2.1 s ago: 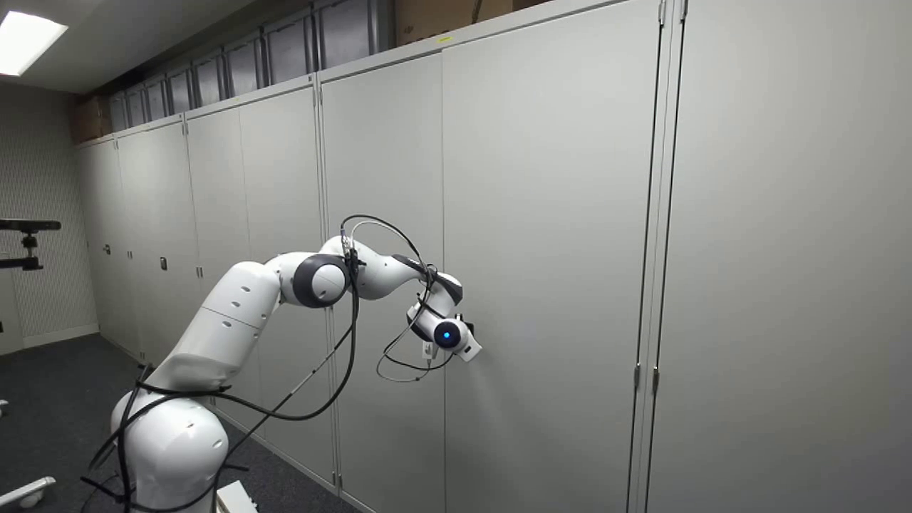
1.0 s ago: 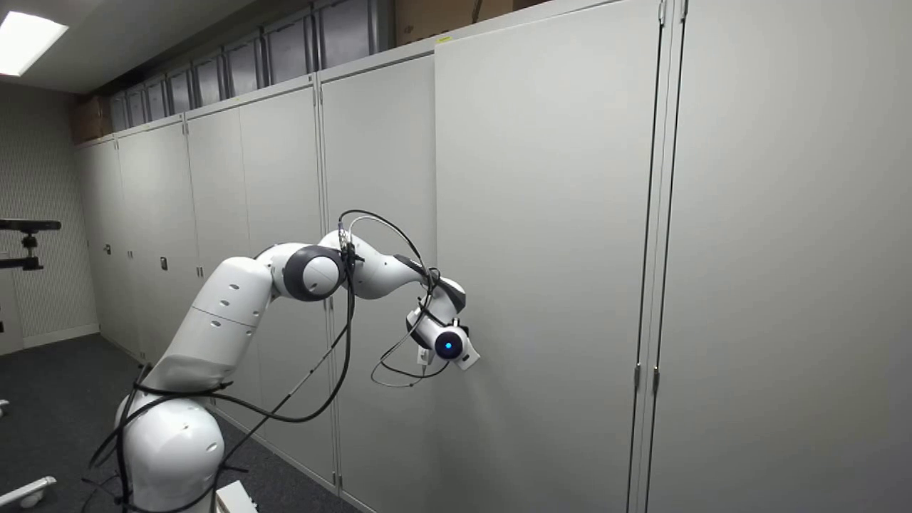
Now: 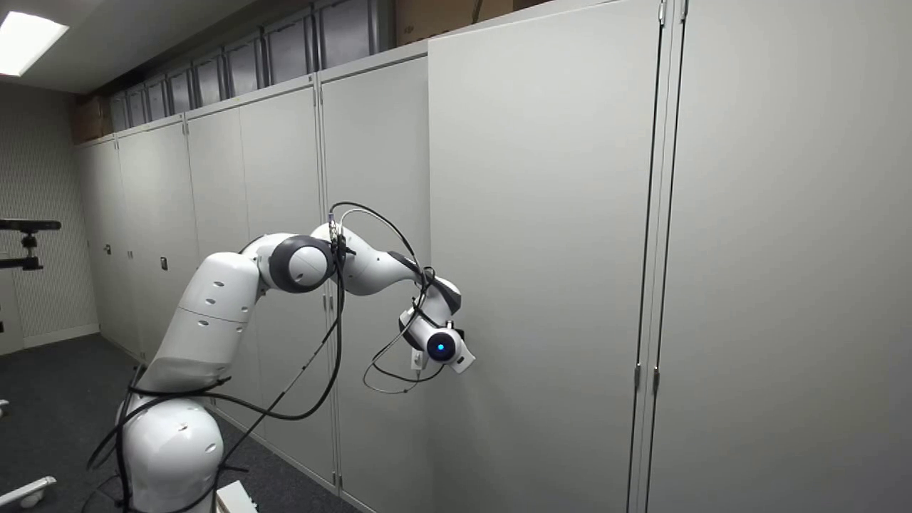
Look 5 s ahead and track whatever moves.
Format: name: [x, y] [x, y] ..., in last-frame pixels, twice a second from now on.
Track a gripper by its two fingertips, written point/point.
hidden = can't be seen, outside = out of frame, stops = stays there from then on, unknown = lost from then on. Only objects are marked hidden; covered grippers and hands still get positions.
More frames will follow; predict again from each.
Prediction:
gripper: [451, 347]/[451, 338] [449, 349]/[449, 340] [447, 351]/[447, 341] [445, 353]/[445, 343] [443, 355]/[443, 345] [444, 354]/[443, 339] [446, 335]/[444, 307] [446, 331]/[443, 304] [446, 334]/[441, 307] [444, 336]/[437, 309] [435, 336]/[425, 310]

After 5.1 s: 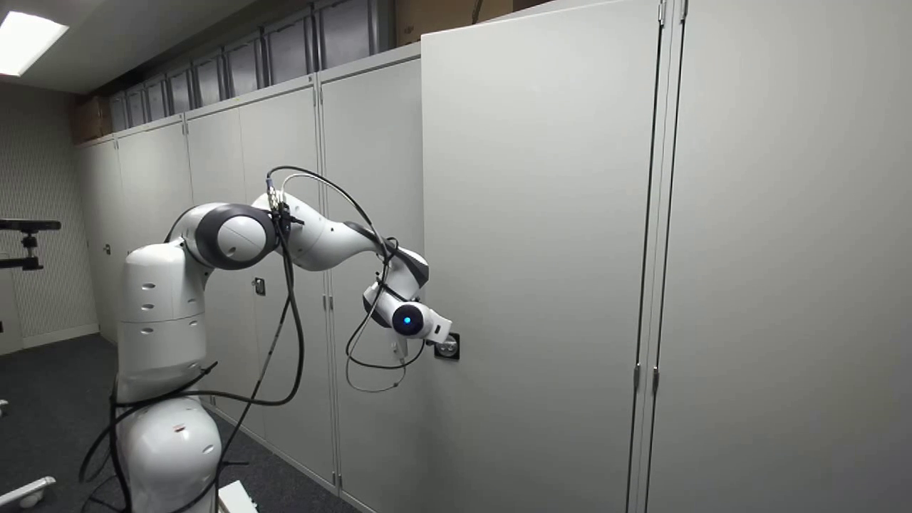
gripper: [432, 335]/[421, 310] [421, 334]/[409, 311] [407, 333]/[394, 312] [396, 320]/[381, 303] [393, 321]/[377, 307] [391, 325]/[373, 314] [398, 323]/[380, 313] [408, 318]/[391, 310] stops

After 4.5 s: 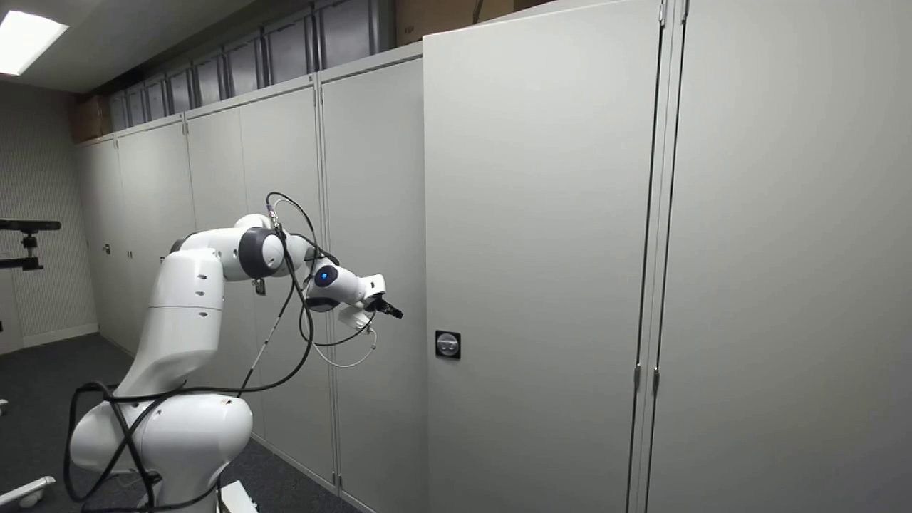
gripper: [402, 315]/[386, 307] [402, 315]/[386, 307] [403, 315]/[387, 307] [402, 315]/[387, 307] [402, 318]/[390, 308] [407, 323]/[397, 311] [416, 330]/[407, 319] [423, 329]/[414, 319] [428, 327]/[420, 318] stops

